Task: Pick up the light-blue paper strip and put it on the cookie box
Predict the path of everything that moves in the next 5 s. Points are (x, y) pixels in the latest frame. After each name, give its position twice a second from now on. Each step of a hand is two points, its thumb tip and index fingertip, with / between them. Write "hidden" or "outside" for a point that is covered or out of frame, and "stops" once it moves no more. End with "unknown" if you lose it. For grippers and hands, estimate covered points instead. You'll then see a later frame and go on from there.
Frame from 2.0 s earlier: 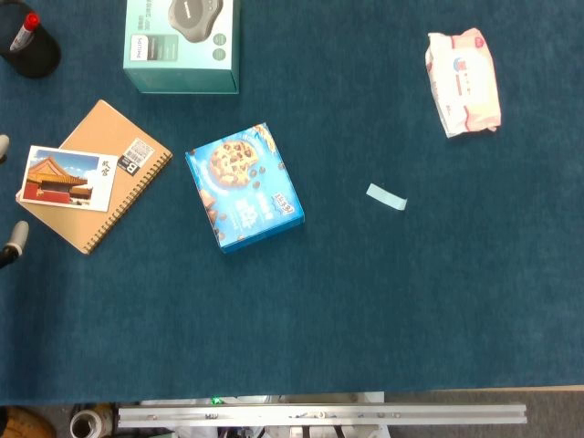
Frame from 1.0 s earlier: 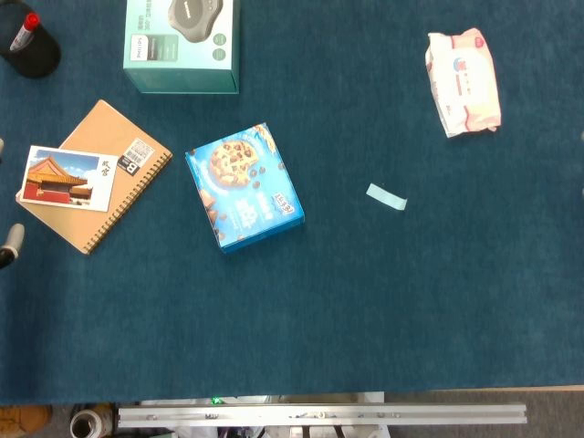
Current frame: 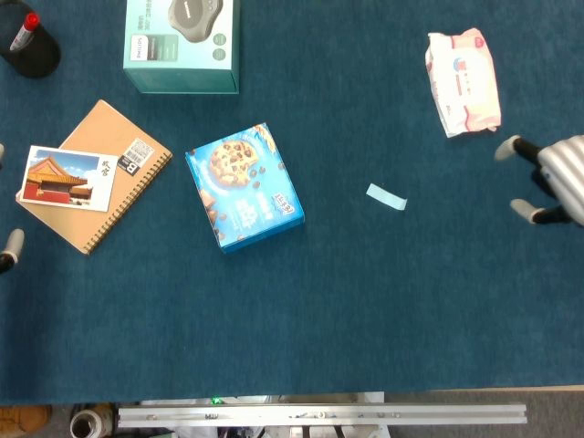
light-blue paper strip: (387, 197) (387, 197) (387, 197) (390, 196) (398, 200) (403, 202) (399, 200) stops
left robot hand: (19, 232)/(0, 146) (20, 234)/(2, 149) (22, 235)/(3, 151) (21, 237)/(2, 153) (21, 239)/(2, 155) (20, 240)/(1, 157) (16, 241)/(0, 158) (13, 242)/(0, 159) (10, 243)/(0, 161) stops
right robot hand: (513, 203)/(497, 157) (472, 183)/(447, 174) (433, 189)/(412, 183) (427, 205)/(408, 199) (429, 215)/(412, 209) (433, 218)/(415, 203) (431, 218)/(413, 185) (420, 211)/(402, 170) (402, 204)/(389, 177) (398, 203)/(387, 183) (398, 200)/(390, 183)

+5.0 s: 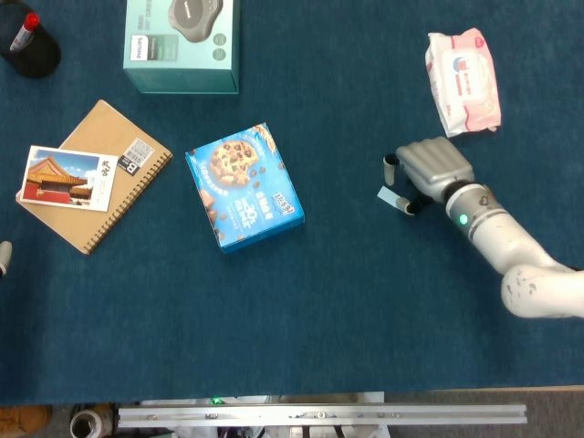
light-blue paper strip: (396, 201) (394, 201) (393, 204) (393, 206) (381, 204) (330, 207) (290, 203) (267, 194) (254, 184) (244, 173) (244, 171)
left robot hand: (7, 244)/(0, 162) (5, 244)/(0, 162) (5, 243)/(0, 161) (4, 242)/(0, 160) (5, 242)/(0, 160) (5, 245)/(0, 162) (4, 250)/(0, 166) (3, 252)/(0, 168) (2, 253)/(0, 169) (0, 254)/(0, 169) (8, 248)/(7, 164)
right robot hand: (398, 200)/(390, 183) (391, 203)/(384, 188) (390, 207)/(386, 195) (388, 206)/(388, 201) (376, 203)/(376, 199) (327, 201)/(325, 197) (286, 195)/(286, 190) (264, 186)/(263, 182) (253, 178)/(248, 171) (258, 170)/(242, 138) (287, 158)/(268, 109)

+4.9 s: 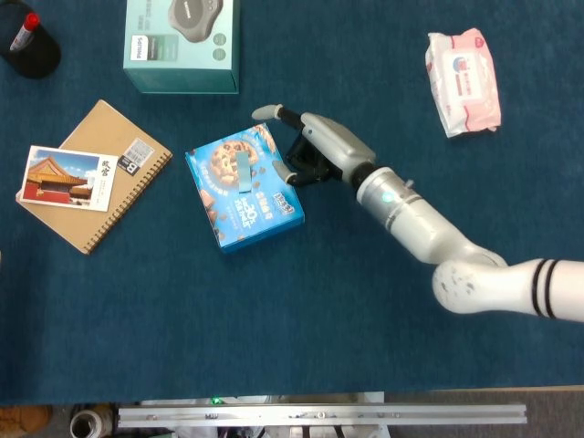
left robot hand: (0, 251)/(0, 167) (38, 237)/(36, 153) (96, 224)/(119, 169) (147, 210)/(183, 173) (194, 198)/(230, 168) (217, 200)/(253, 175) (217, 204)/(251, 182) (216, 210)/(249, 188) (214, 212)/(247, 191) (213, 215)/(245, 195) (212, 219)/(245, 198)
right robot hand: (275, 162)/(255, 115) (339, 141)/(319, 85) (422, 129)/(409, 68) (462, 130)/(450, 68) (471, 135)/(461, 74) (485, 136)/(476, 77) (489, 137)/(481, 77) (492, 137)/(484, 77) (494, 135)/(485, 75) (497, 134)/(489, 74) (502, 133)/(495, 72)

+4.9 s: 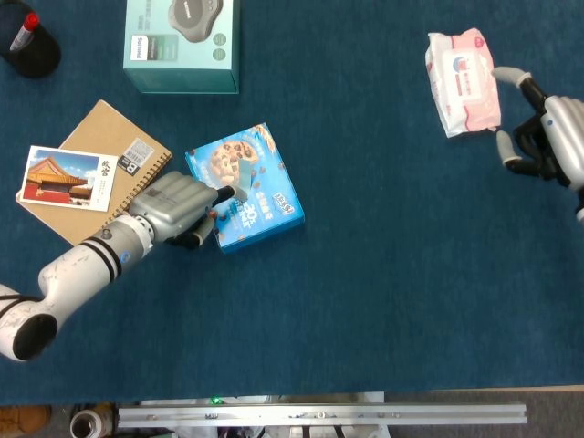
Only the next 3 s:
left robot hand: (211, 219)/(245, 198) (214, 218)/(247, 196) (209, 216)/(243, 195) (205, 217)/(239, 196) (178, 201)/(212, 167) (100, 194)/(112, 138) (17, 201)/(2, 125)
right robot hand: (501, 133)/(494, 72) (506, 132)/(499, 71) (505, 132)/(498, 72) (508, 130)/(502, 70) (546, 124)/(544, 62) outside outside

